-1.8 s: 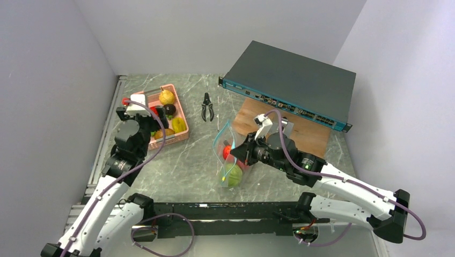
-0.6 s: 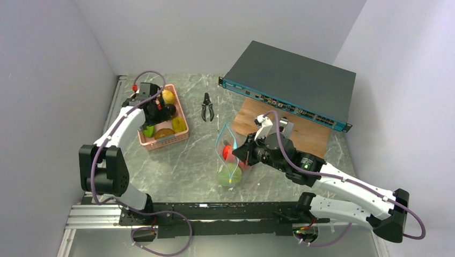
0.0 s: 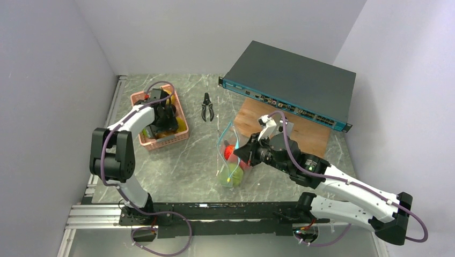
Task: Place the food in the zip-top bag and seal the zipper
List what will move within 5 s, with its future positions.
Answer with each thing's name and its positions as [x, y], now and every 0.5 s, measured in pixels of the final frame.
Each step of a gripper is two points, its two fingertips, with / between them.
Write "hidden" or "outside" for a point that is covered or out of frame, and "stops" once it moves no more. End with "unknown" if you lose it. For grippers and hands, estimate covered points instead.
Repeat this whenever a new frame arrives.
brown potato: [165, 133] [166, 132] [166, 132] [166, 132] [166, 123] [179, 115] [207, 125] [222, 139] [224, 143] [225, 147] [225, 148]
robot's left gripper: [157, 138]/[174, 132] [158, 139]/[175, 131] [158, 140]/[176, 131] [159, 138]/[176, 131] [156, 129]/[174, 122] [162, 114]/[181, 114] [201, 118]/[211, 136] [219, 132]/[224, 151] [221, 136]/[226, 154] [222, 139]/[226, 159] [221, 138]/[224, 159]

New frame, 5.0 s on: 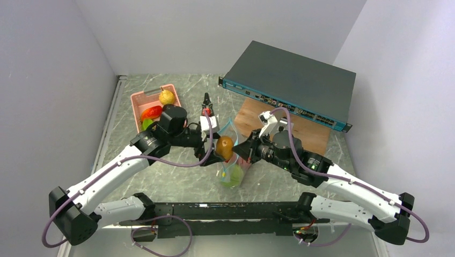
brown potato: [225, 148] [229, 153] [238, 164] [239, 165] stops
green star fruit: [148, 128] [148, 128] hidden [148, 128] [148, 128] [148, 128] [147, 128] [147, 128] [149, 127] [153, 119] [174, 121]
robot's left gripper: [220, 138]/[224, 159] [219, 134]/[224, 155] [202, 122]/[212, 143] [141, 102]/[165, 104] [135, 120]/[153, 114] [141, 122]/[159, 117] [145, 124]/[164, 121] [138, 124]/[157, 122] [144, 127]/[156, 127] [148, 118]/[157, 117] [180, 108]/[187, 111]

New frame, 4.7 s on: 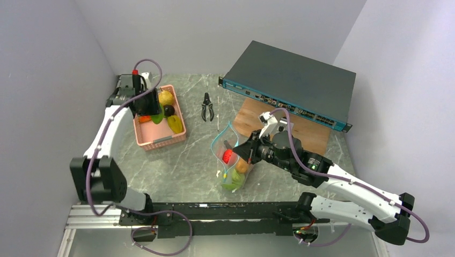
clear zip-top bag with blue zipper: [231, 158] [232, 159] [233, 161] [235, 160] stops
green star fruit: [157, 114] [186, 125] [214, 137] [230, 143] [229, 145] [232, 150] stops
robot's left gripper: [152, 113]/[161, 112] [198, 113]/[203, 120] [224, 136]/[225, 145] [227, 140]/[229, 148] [224, 141]/[226, 150] [225, 142]/[228, 158] [215, 132]/[221, 150] [185, 111]/[203, 126] [144, 103]/[166, 102] [158, 121]/[172, 113] [172, 134]/[181, 121]

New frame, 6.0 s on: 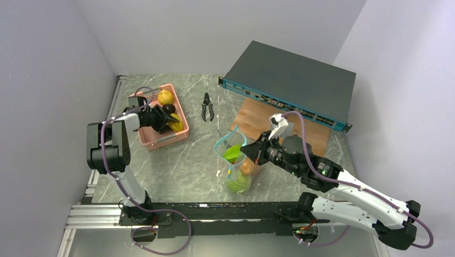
yellow star fruit: [175, 123] [171, 113] [198, 117] [223, 135] [230, 149] [232, 155] stops
robot's left gripper: [174, 128]/[178, 121] [166, 117]/[171, 111] [195, 118]/[201, 122] [219, 137]/[222, 144] [224, 148]/[229, 157] [223, 148]/[229, 161] [208, 131]/[218, 145] [157, 116]/[173, 114] [156, 121]/[170, 115] [156, 112]/[170, 105] [157, 115]/[169, 106]

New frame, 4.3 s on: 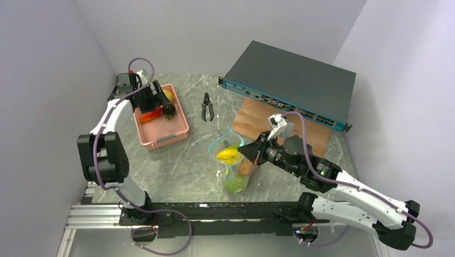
clear zip-top bag with blue zipper: [234, 160] [237, 163] [237, 163] [237, 162] [237, 162] [238, 162] [238, 162] [239, 162] [243, 162] [248, 162] [250, 162]
brown potato: [245, 168] [246, 169] [246, 169] [247, 168] [247, 168] [248, 167] [248, 167] [249, 167] [252, 165] [255, 164] [255, 167]
yellow star fruit: [228, 155] [230, 155] [230, 155] [230, 155] [231, 155] [231, 155] [232, 154] [232, 153] [238, 154] [243, 155] [243, 154]
dark purple round fruit: [168, 109] [168, 109] [169, 109] [169, 109] [170, 108] [179, 109] [204, 115] [230, 121] [233, 132] [234, 144] [233, 147]
pale green cabbage: [235, 182] [237, 184] [238, 184] [238, 183] [238, 183] [238, 182] [239, 182] [239, 182] [243, 181] stops
robot's left gripper: [156, 109]/[170, 103] [158, 115]/[172, 107] [159, 116]/[170, 106] [166, 114]/[173, 104] [168, 114]/[174, 105] [163, 103]/[170, 95] [175, 85]/[181, 84] [227, 115]/[230, 127] [235, 131]/[236, 144] [241, 144]/[240, 161] [237, 137]/[240, 159]
robot's right gripper: [239, 148]/[239, 148] [237, 148]/[237, 147] [236, 147]/[236, 147] [236, 147]/[236, 147] [239, 147]/[239, 147] [241, 147]/[241, 147] [240, 147]/[240, 147] [242, 145]/[242, 145] [251, 140]/[251, 140] [251, 142]/[251, 142] [248, 145]/[249, 144]

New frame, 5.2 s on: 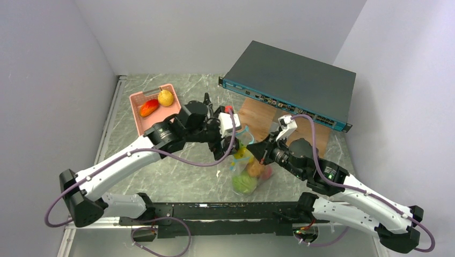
clear zip-top bag with blue zipper: [250, 163] [245, 163] [244, 162] [247, 164] [247, 163] [239, 160] [234, 161] [231, 166] [228, 172] [226, 173] [223, 172]
brown potato: [255, 169] [252, 169] [253, 167] [254, 170] [255, 170] [247, 168] [242, 168] [240, 169] [237, 170] [236, 170] [231, 168]
green star fruit: hidden hidden [241, 152] [242, 153] [243, 153] [237, 149] [231, 150] [226, 153] [222, 156] [221, 157] [215, 158]
yellow star fruit: [242, 153] [239, 155] [239, 155] [241, 155] [241, 156] [234, 161] [230, 169] [228, 175] [227, 180] [230, 182] [227, 180]
dark purple round fruit: [232, 146] [227, 148] [226, 148] [230, 145] [233, 145] [239, 143] [240, 152] [236, 155] hidden [225, 161] [219, 160]
pale green cabbage: [245, 182] [242, 184] [244, 182] [243, 184] [243, 183] [232, 179] [230, 181] [229, 187] [229, 192] stops
robot's left gripper: [231, 129]/[237, 151] [206, 133]/[221, 142] [223, 163]/[232, 158] [229, 162]/[235, 155] [232, 156]/[234, 154] [229, 149]/[229, 149] [225, 161]/[225, 161] [219, 165]/[219, 165] [220, 168]/[220, 168] [225, 169]/[225, 169] [218, 166]/[221, 169]
robot's right gripper: [248, 145]/[248, 145] [245, 146]/[246, 146] [246, 148]/[246, 148] [248, 148]/[248, 147] [247, 149]/[248, 148] [247, 149]/[247, 149] [243, 153]/[243, 153] [230, 155]/[233, 153] [218, 143]/[234, 146] [211, 146]/[228, 146] [222, 150]/[222, 150]

